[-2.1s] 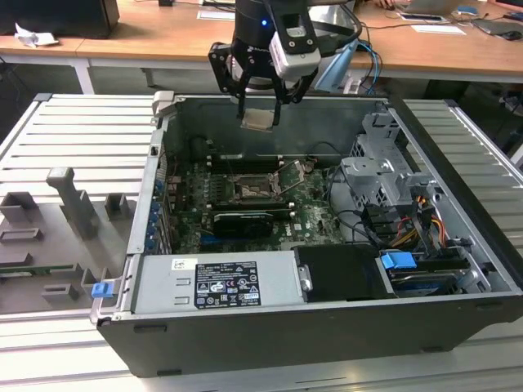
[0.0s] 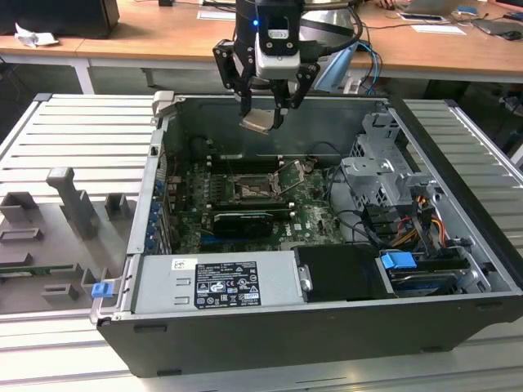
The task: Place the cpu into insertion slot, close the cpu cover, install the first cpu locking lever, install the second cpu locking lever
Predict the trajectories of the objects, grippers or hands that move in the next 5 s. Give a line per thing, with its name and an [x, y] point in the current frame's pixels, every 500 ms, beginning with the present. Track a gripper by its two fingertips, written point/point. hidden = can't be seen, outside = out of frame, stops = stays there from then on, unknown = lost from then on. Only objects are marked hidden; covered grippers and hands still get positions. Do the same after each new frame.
silver square CPU: [259, 121] [259, 122] [259, 123] [260, 125] [260, 127] [260, 130] [260, 133] [260, 135] [260, 138] [260, 141] [260, 146]
gripper: [276, 128]/[249, 119] [276, 129]/[249, 120] [276, 131]/[249, 122] [276, 134]/[251, 122] [276, 137]/[253, 124] [275, 142]/[256, 127] [274, 146]/[259, 130] [274, 148]/[260, 131] [273, 150]/[262, 132] [272, 153]/[262, 135] [271, 159]/[263, 141]

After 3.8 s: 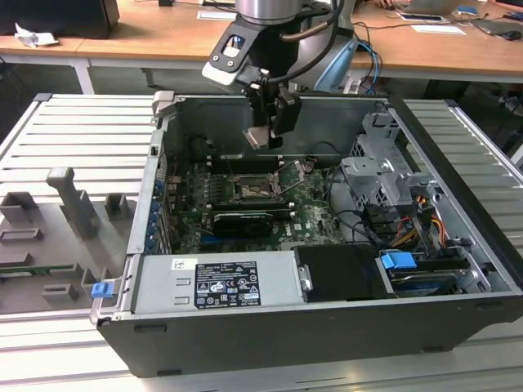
silver square CPU: [260, 136] [260, 140] [260, 143] [259, 151] [258, 154] [258, 156] [257, 158] [257, 161] [257, 164] [257, 169] [257, 173]
gripper: [273, 149]/[261, 132] [273, 151]/[262, 134] [272, 156]/[263, 138] [271, 163]/[263, 145] [270, 168]/[262, 150] [269, 170]/[263, 151] [269, 172]/[263, 154] [269, 175]/[263, 156] [268, 178]/[263, 160] [266, 184]/[262, 166] [265, 186]/[262, 168]

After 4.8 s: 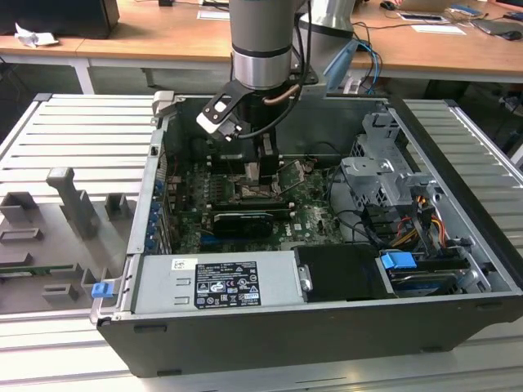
silver square CPU: [257, 172] [257, 174] [257, 175] [257, 176] [256, 177] [254, 179] stops
gripper: [266, 185]/[262, 168] [265, 187]/[262, 169] [264, 190]/[261, 172] [264, 190]/[261, 173] [263, 191]/[260, 173] [261, 191]/[258, 174] stops

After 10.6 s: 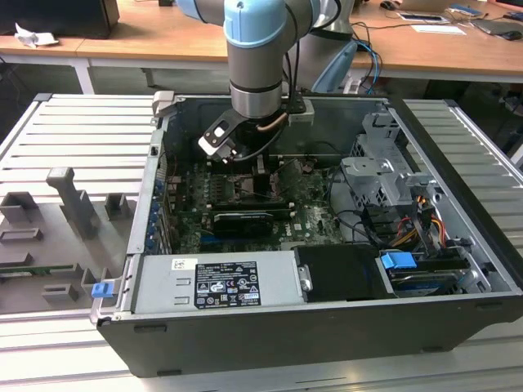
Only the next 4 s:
gripper: [261, 198]/[258, 179] [261, 198]/[258, 179] [261, 196]/[259, 177] [261, 192]/[259, 179] [259, 185]/[259, 184] [259, 182]/[259, 182] [259, 181]/[259, 181] [259, 179]/[259, 179] [263, 178]/[263, 177]

